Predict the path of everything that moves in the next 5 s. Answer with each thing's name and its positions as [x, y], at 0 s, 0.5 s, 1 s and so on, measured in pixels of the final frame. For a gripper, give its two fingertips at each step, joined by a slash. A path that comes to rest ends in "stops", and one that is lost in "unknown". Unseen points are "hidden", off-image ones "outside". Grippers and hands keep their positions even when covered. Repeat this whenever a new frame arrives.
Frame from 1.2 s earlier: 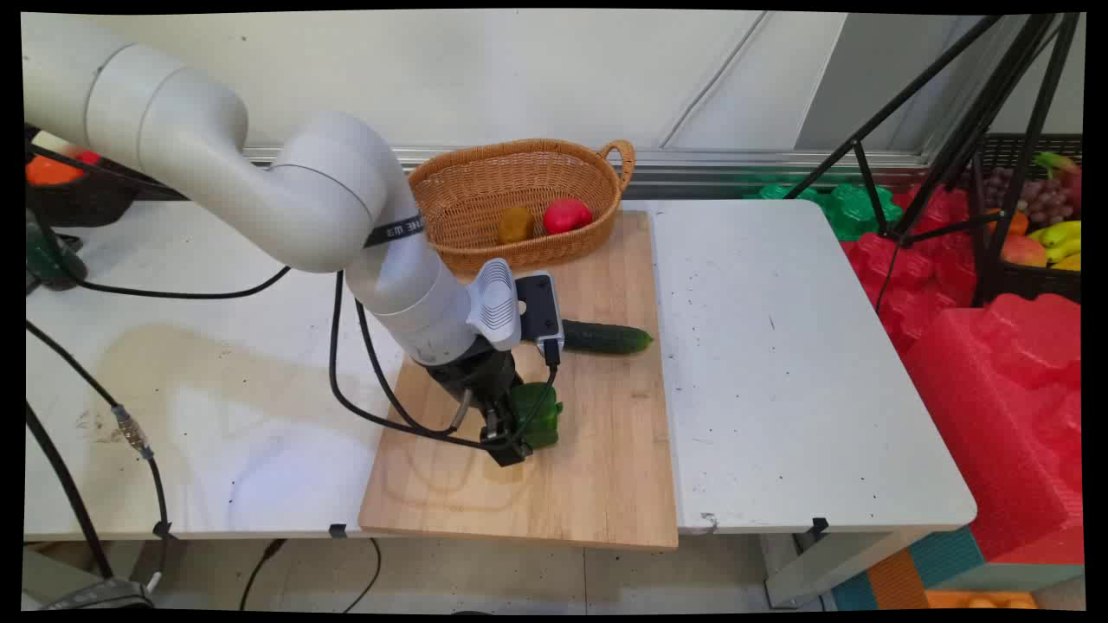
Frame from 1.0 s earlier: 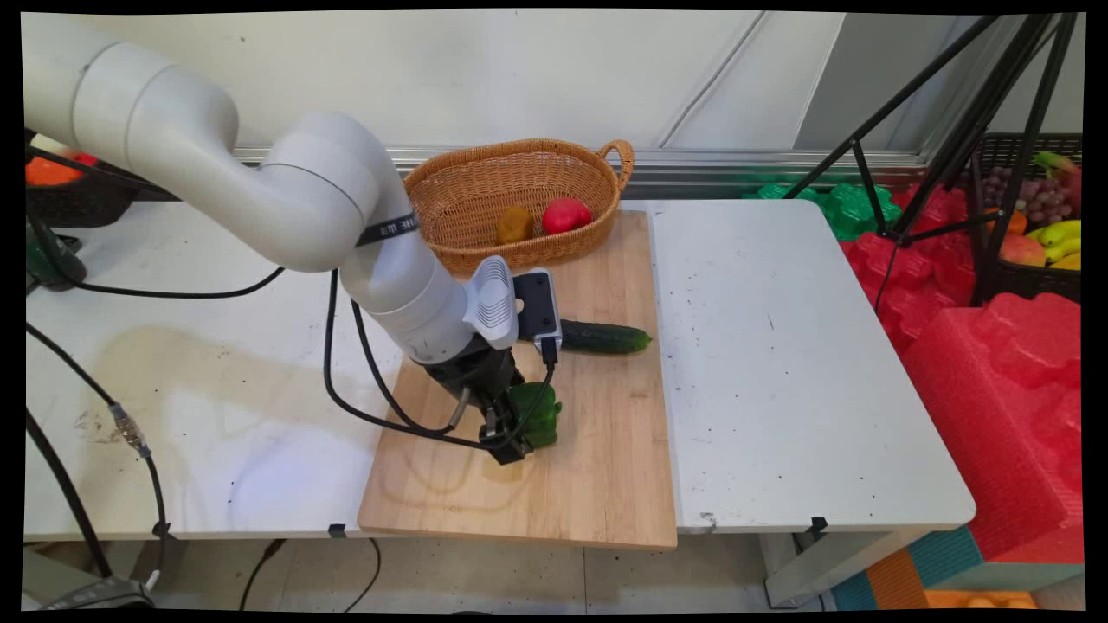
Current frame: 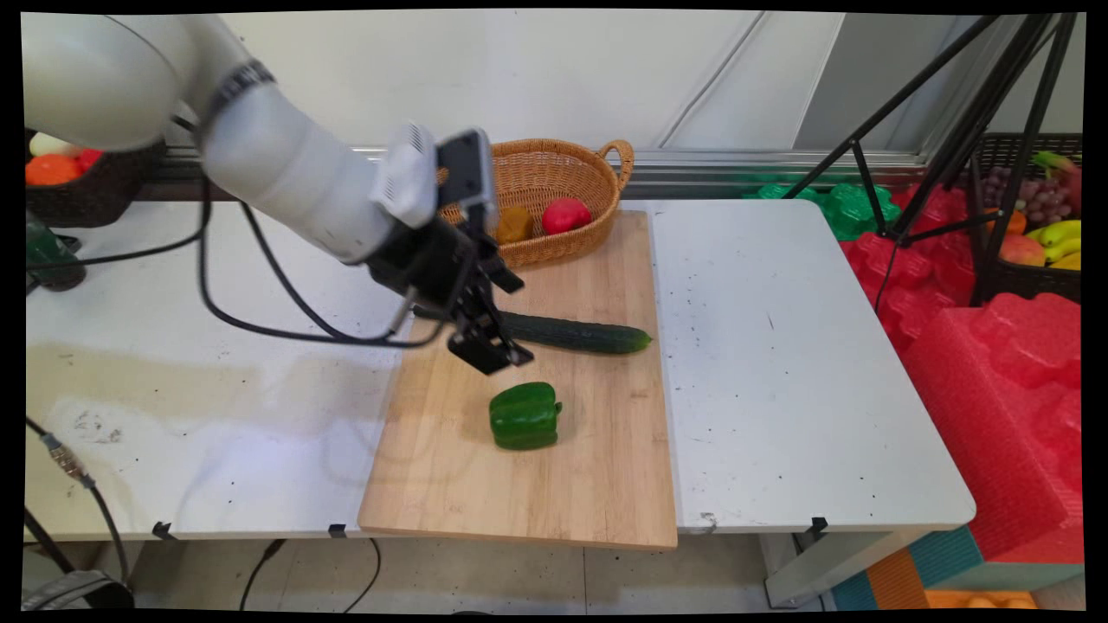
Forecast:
brown potato: [514, 225] [514, 225] [514, 225] [514, 225] [514, 225] [514, 225] [513, 226] [509, 206] [505, 183] [490, 211] [472, 258]
black robot gripper: [526, 360]/[518, 286] [488, 299]/[473, 232] [493, 212]/[463, 158] [504, 177]/[471, 141] [511, 191]/[480, 159] [525, 216]/[494, 188] [532, 232]/[504, 209] [532, 211]/[505, 189] [530, 185]/[504, 164] [513, 218]/[493, 192] [489, 273]/[478, 239]

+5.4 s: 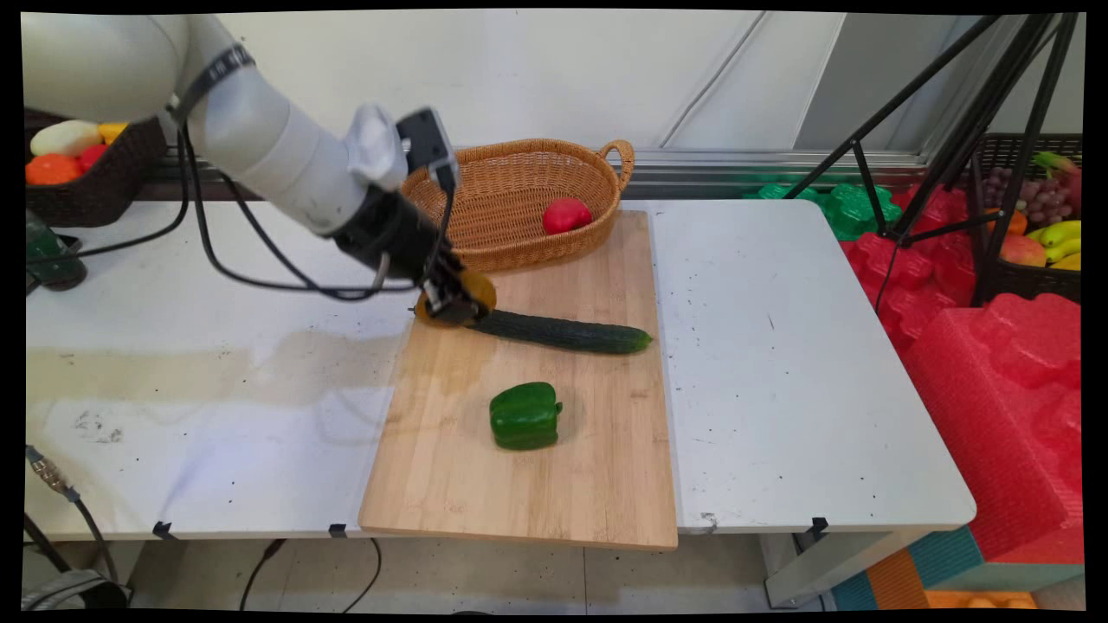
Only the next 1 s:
brown potato: [457, 296] [452, 351] [452, 367]
black robot gripper: [471, 317]/[466, 277] [469, 370]/[464, 330] [467, 386]/[464, 346]

